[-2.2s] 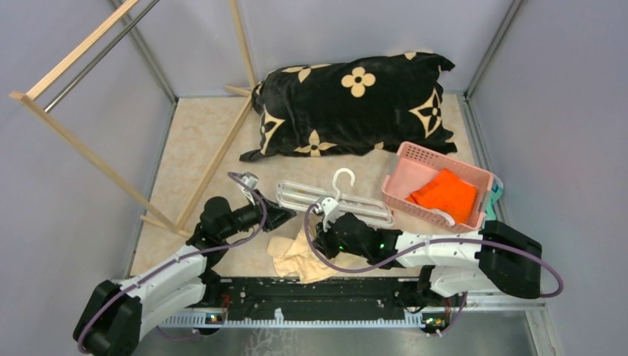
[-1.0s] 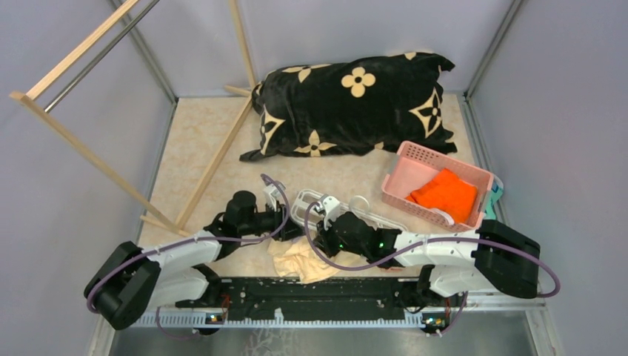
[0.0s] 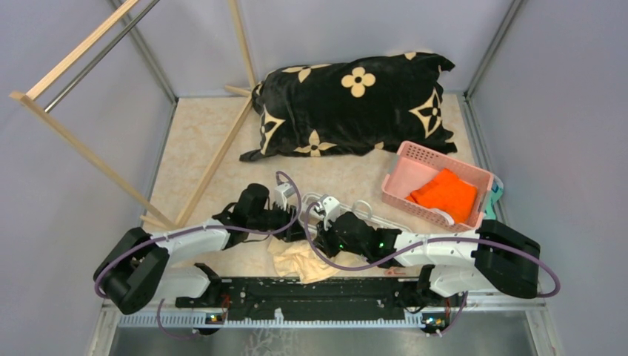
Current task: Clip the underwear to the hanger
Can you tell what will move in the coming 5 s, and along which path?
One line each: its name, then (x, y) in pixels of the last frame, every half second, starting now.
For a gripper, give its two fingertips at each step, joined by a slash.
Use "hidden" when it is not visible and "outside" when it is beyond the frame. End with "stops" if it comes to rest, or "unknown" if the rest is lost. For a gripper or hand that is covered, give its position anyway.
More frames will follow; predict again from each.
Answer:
white clip hanger: (353, 225) (356, 217) (358, 218) (360, 220) (360, 224) (358, 229) (361, 233) (365, 229) (365, 221) (362, 214) (361, 211)
robot's left gripper: (303, 233)/(309, 237) (305, 233)/(308, 234) (288, 223)/(304, 229) (283, 215)/(299, 220) (284, 208)/(301, 212) (274, 204)/(292, 207) (263, 203)/(280, 205) (273, 203)/(286, 209) (297, 216)/(306, 226) (310, 216)/(318, 233) (322, 211)/(328, 229)
robot's right gripper: (313, 241)/(313, 241) (313, 241)/(314, 241) (322, 242)/(322, 241) (320, 256)/(327, 247) (325, 241)/(335, 226) (315, 241)/(324, 227) (312, 233)/(315, 229) (316, 216)/(317, 214) (319, 206)/(320, 204) stops

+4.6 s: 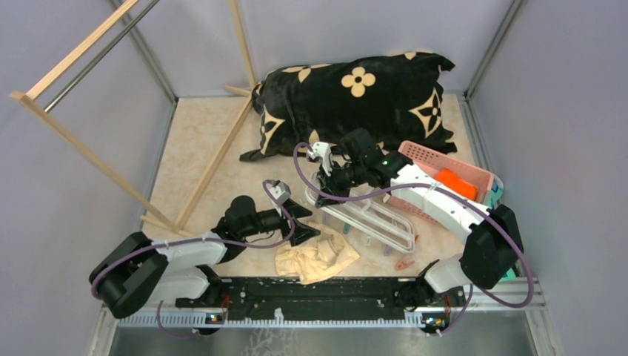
white clip hanger: (361, 212) (360, 211) (360, 209) (359, 208) (367, 213) (378, 221) (382, 226) (382, 227) (382, 227) (381, 228) (358, 196)
robot's left gripper: (313, 214)/(320, 232) (324, 210)/(329, 229) (328, 206)/(332, 226) (328, 204)/(333, 224) (335, 201)/(338, 222) (337, 203)/(338, 216) (322, 195)/(328, 208) (303, 188)/(315, 199) (297, 187)/(310, 199) (293, 186)/(307, 198) (293, 192)/(305, 203)
robot's right gripper: (317, 202)/(318, 201) (316, 202)/(317, 201) (317, 200)/(318, 199) (317, 198)/(317, 196) (318, 196)/(318, 195) (316, 210)/(316, 210) (344, 197)/(355, 188) (349, 224)/(364, 215) (348, 223)/(359, 216) (355, 222)/(356, 221) (332, 190)/(334, 187)

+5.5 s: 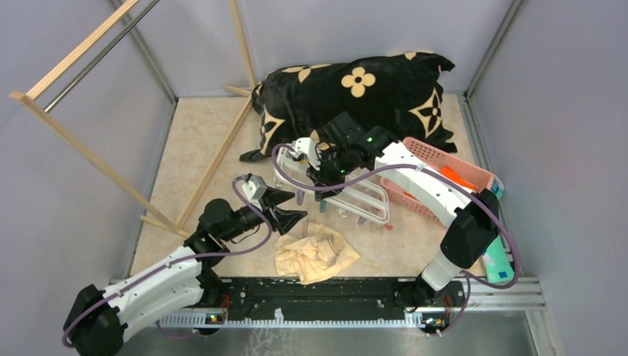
white clip hanger: (332, 186) (334, 186) (333, 183) (337, 183) (339, 185) (337, 189) (334, 195) (334, 196) stops
robot's left gripper: (295, 194)/(307, 211) (287, 191)/(300, 209) (291, 189)/(303, 211) (293, 190)/(304, 213) (293, 187)/(305, 210) (301, 186)/(311, 210) (304, 184)/(313, 209) (306, 191)/(312, 210) (312, 203)/(312, 203) (310, 201)/(311, 206) (306, 190)/(313, 214)
robot's right gripper: (317, 197)/(317, 194) (319, 199)/(319, 195) (320, 199)/(320, 195) (322, 194)/(323, 190) (324, 198)/(324, 194) (323, 203)/(323, 199) (322, 212)/(322, 208) (322, 213)/(322, 209) (324, 212)/(324, 209) (324, 213)/(324, 210) (326, 219)/(325, 215)

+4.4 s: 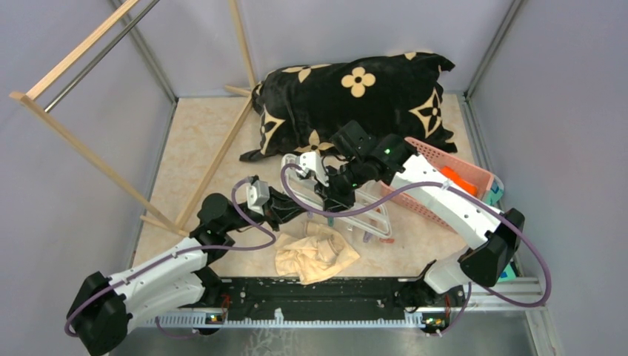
robot's left gripper: (311, 203)/(311, 204) (305, 190)/(312, 214) (312, 193)/(317, 217) (312, 193)/(317, 218) (315, 193)/(318, 220) stops

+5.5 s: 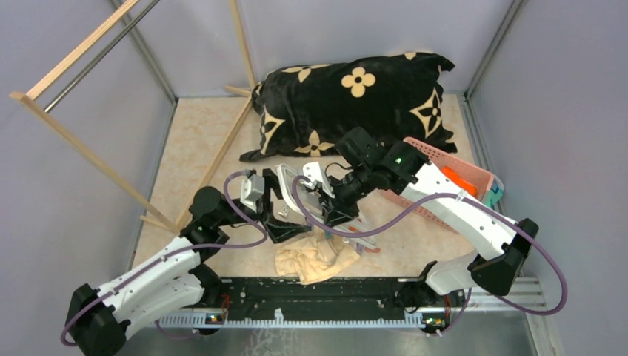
white clip hanger: (328, 208) (329, 208) (329, 205) (334, 193) (332, 197) stops
robot's left gripper: (310, 196)/(311, 228) (308, 195)/(310, 226) (310, 192)/(313, 223) (307, 195)/(309, 227) (312, 199)/(312, 228) (314, 199)/(313, 229) (314, 198)/(314, 227) (314, 198)/(314, 227) (315, 201)/(315, 224) (316, 208)/(316, 214) (314, 207)/(314, 212)
robot's right gripper: (324, 225)/(323, 221) (324, 225)/(323, 221) (324, 222)/(324, 218) (329, 212)/(328, 207) (326, 214)/(325, 210) (323, 215)/(323, 211) (322, 217)/(322, 213) (322, 218)/(322, 214) (321, 218)/(320, 214) (321, 220)/(321, 216) (325, 216)/(324, 212)

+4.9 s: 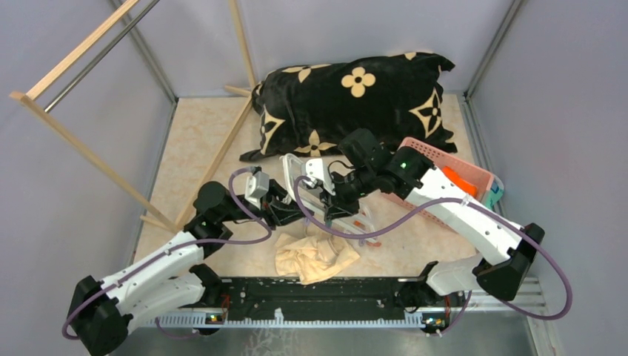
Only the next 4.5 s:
white clip hanger: (330, 200) (334, 196) (336, 196) (338, 197) (334, 195) (324, 186) (316, 179) (314, 177) stops
robot's left gripper: (314, 208)/(314, 213) (314, 206)/(315, 211) (313, 208)/(314, 211) (310, 204)/(312, 207) (308, 200)/(310, 201) (299, 199)/(302, 200) (292, 191)/(295, 192) stops
robot's right gripper: (324, 217)/(324, 212) (327, 213)/(327, 209) (323, 217)/(322, 207) (323, 203)/(330, 182) (336, 236)/(343, 228) (340, 223)/(351, 218) (316, 219)/(328, 211) (322, 237)/(335, 232) (318, 244)/(327, 241) (317, 250)/(322, 248)

